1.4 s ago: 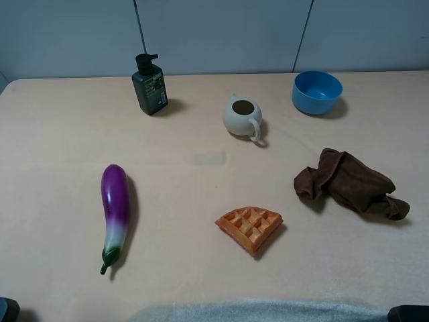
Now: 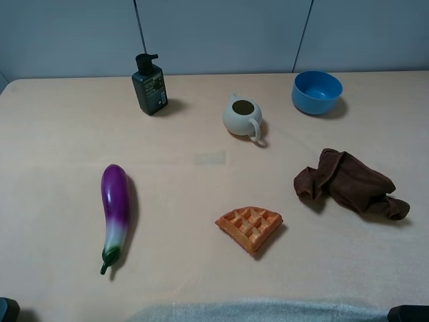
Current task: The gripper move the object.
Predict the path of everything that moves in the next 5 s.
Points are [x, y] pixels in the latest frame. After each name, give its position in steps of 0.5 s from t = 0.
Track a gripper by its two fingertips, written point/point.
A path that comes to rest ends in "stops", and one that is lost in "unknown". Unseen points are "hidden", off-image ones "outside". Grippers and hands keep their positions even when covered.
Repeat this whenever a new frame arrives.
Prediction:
black robot gripper: outside outside outside outside outside outside [113, 146]/[118, 138] [162, 151]/[164, 144] [211, 156]/[210, 149] [233, 182]/[231, 174] [252, 202]/[248, 192]

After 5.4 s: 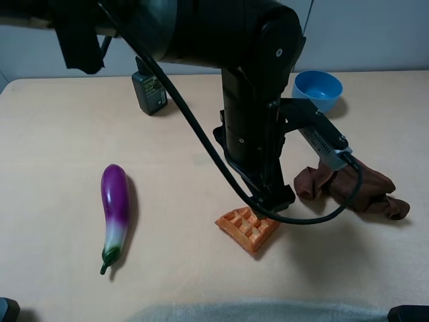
brown waffle wedge: [250, 229] [250, 229] [250, 229] [250, 229] [250, 229] [250, 229] [255, 223] [259, 217] [264, 209] [270, 196] [281, 177]
black robot gripper: [264, 217]/[259, 204] [265, 232]/[253, 204] [266, 247]/[248, 204] [264, 254]/[245, 206] [260, 256]/[243, 209] [257, 258]/[242, 212] [261, 251]/[247, 207] [266, 244]/[252, 202] [271, 236]/[256, 195] [278, 225]/[261, 182] [290, 207]/[270, 162]

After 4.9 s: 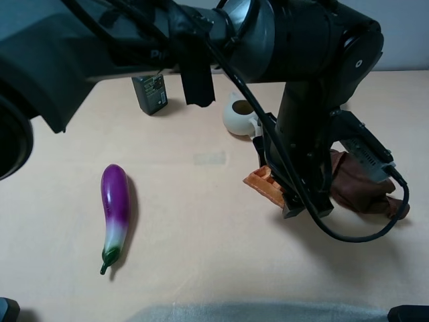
brown waffle wedge: [282, 187] [279, 148] [266, 106] [235, 60] [180, 44] [132, 38] [89, 46] [54, 49] [38, 75] [47, 96] [72, 110]
black robot gripper: [290, 216]/[270, 171] [292, 178]/[268, 135] [284, 137]/[255, 95] [257, 92]/[223, 53] [203, 79]/[166, 42] [159, 69]/[117, 38] [119, 72]/[74, 45] [87, 73]/[39, 50] [70, 97]/[23, 76] [75, 113]/[33, 93] [95, 124]/[59, 108]

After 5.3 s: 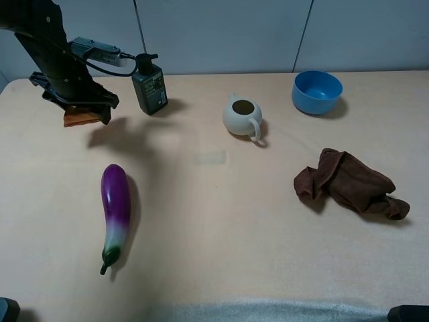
brown waffle wedge: [86, 111] [97, 108] [102, 107] stops
black robot gripper: [106, 123]/[74, 109] [115, 120]/[84, 107] [120, 119]/[89, 107] [123, 120]/[89, 107] [125, 121]/[89, 108] [121, 122]/[79, 107] [109, 110]/[63, 95] [92, 102]/[38, 87] [68, 85]/[18, 70] [38, 62]/[3, 45] [7, 51]/[0, 35]

